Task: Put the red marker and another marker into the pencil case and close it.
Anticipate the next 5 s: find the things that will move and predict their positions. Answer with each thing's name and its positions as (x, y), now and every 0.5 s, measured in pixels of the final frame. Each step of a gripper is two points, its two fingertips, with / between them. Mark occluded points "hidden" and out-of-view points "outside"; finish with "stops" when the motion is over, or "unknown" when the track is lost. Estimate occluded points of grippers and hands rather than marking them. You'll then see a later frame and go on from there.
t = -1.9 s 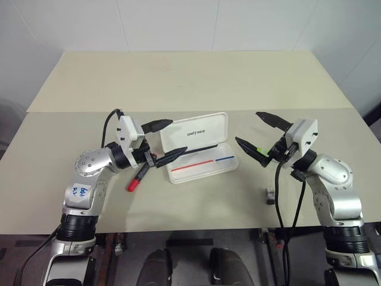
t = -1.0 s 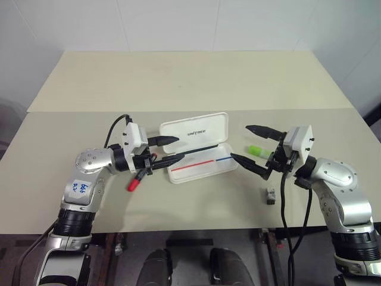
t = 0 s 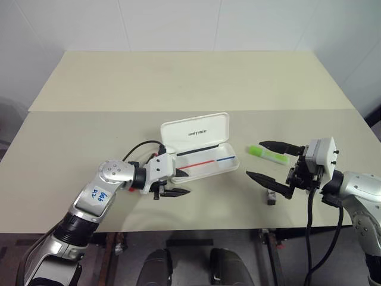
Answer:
white pencil case: (198, 148) (200, 148) (202, 149) (205, 151) (206, 151) (206, 151) (204, 151) (205, 151) (208, 151) stops
red and black marker: (143, 172) (143, 172) (143, 172) (143, 172) (143, 172) (143, 172) hidden hidden (145, 171) (152, 169) (164, 164)
left gripper: (189, 175)/(190, 191) (188, 176)/(190, 188) (188, 177)/(189, 184) (188, 178)/(189, 185) (193, 178)/(192, 195) (191, 173)/(192, 201) (180, 158)/(188, 188) (150, 162)/(165, 184) (136, 169)/(152, 181) (149, 170)/(157, 175) (160, 164)/(164, 169)
right gripper: (259, 143)/(246, 172) (259, 138)/(245, 168) (258, 133)/(244, 163) (256, 130)/(241, 161) (250, 132)/(236, 163) (245, 132)/(232, 162) (239, 134)/(227, 164) (234, 145)/(230, 177) (232, 150)/(231, 185) (231, 146)/(229, 181) (234, 144)/(230, 178)

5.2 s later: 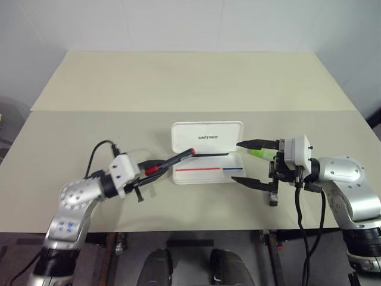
white pencil case: (208, 152) (210, 152) (213, 151) (214, 150) (215, 148) (216, 150) (212, 150) (208, 149) (204, 149) stops
red and black marker: (170, 161) (204, 166) (213, 163) (215, 159) (217, 154) (213, 157) (210, 156) (206, 156) (202, 155) stops
green highlighter: (270, 156) (270, 156) (272, 156) (271, 155) (270, 155) (270, 155) (267, 154) (262, 153) (256, 153) (258, 148) (254, 143)
small grey eraser: (273, 197) (273, 197) (273, 197) (273, 197) (273, 197) (273, 197) (270, 195) (266, 193) (262, 190) stops
left gripper: (165, 161)/(168, 167) (198, 163)/(198, 170) (208, 159)/(208, 167) (209, 155)/(210, 163) (210, 151)/(212, 160) (209, 141)/(212, 168) (195, 147)/(196, 178) (170, 147)/(170, 179) (173, 146)/(172, 180) (177, 149)/(176, 183) (172, 155)/(172, 189)
right gripper: (236, 144)/(231, 178) (248, 147)/(237, 180) (253, 146)/(240, 179) (253, 145)/(239, 177) (253, 144)/(239, 176) (258, 139)/(244, 170) (276, 134)/(265, 159) (269, 146)/(263, 165) (262, 149)/(257, 161) (263, 145)/(258, 154) (259, 139)/(256, 150)

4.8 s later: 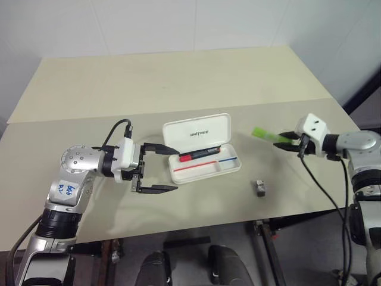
white pencil case: (201, 149) (204, 148) (203, 148) (203, 148) (205, 149) stops
red and black marker: (200, 155) (203, 155) (202, 155) (202, 155) (204, 156) (207, 157) stops
green highlighter: (273, 138) (226, 152) (202, 166) (199, 170) (200, 172) stops
small grey eraser: (261, 189) (263, 190) (263, 190) (263, 190) (264, 191) (267, 192) (267, 192) (267, 192) (267, 192) (267, 188) (266, 183)
left gripper: (179, 153)/(178, 188) (161, 159)/(162, 191) (159, 165)/(161, 197) (160, 165)/(162, 197) (166, 165)/(169, 198) (178, 166)/(179, 199) (192, 170)/(193, 203) (196, 171)/(196, 205) (195, 172)/(195, 206) (194, 170)/(194, 204) (194, 167)/(194, 201)
right gripper: (278, 135)/(273, 144) (229, 147)/(230, 159) (206, 159)/(208, 172) (202, 163)/(204, 174) (211, 157)/(213, 175) (227, 147)/(227, 175) (286, 156)/(272, 181) (296, 177)/(274, 192) (274, 186)/(251, 197) (267, 184)/(251, 191) (266, 178)/(256, 183)

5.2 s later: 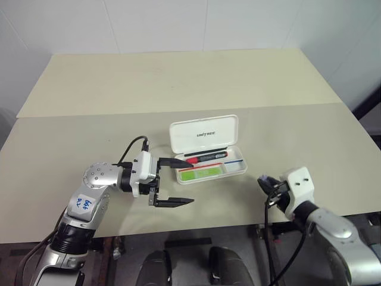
white pencil case: (207, 149) (205, 149) (204, 148) (204, 148) (204, 148) (204, 148) (204, 148) (204, 149) (210, 151) (213, 163) (214, 164)
small grey eraser: (266, 181) (249, 148) (229, 163) (233, 161) (232, 163) (231, 164) (231, 164) (231, 164) (235, 164) (235, 164) hidden
left gripper: (193, 166)/(194, 200) (189, 163)/(190, 197) (180, 161)/(184, 194) (178, 159)/(182, 192) (178, 157)/(182, 190) (174, 154)/(178, 181) (163, 153)/(165, 162) (152, 144)/(153, 146) (180, 131)/(182, 133) (193, 150)/(194, 151) (210, 165)/(211, 168)
right gripper: (266, 176)/(258, 179) (244, 144)/(240, 152) (224, 160)/(222, 169) (228, 157)/(227, 166) (224, 148)/(227, 167) (233, 138)/(235, 166) (260, 139)/(256, 168) (270, 138)/(264, 167) (266, 139)/(260, 167) (267, 141)/(259, 169) (268, 142)/(258, 171)

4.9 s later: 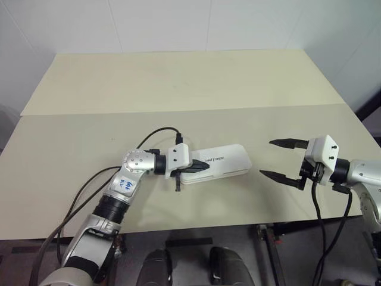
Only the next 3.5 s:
left gripper: (209, 165)/(210, 167) (215, 166)/(215, 168) (204, 150)/(205, 152) (205, 156)/(206, 158) (207, 163)/(207, 164) (208, 166)/(208, 168) (174, 154)/(175, 156) (154, 153)/(166, 181)
right gripper: (269, 142)/(260, 171) (264, 144)/(251, 172) (258, 147)/(245, 172) (259, 147)/(245, 172) (260, 147)/(245, 173) (261, 147)/(245, 172) (261, 148)/(248, 173) (264, 145)/(251, 170)

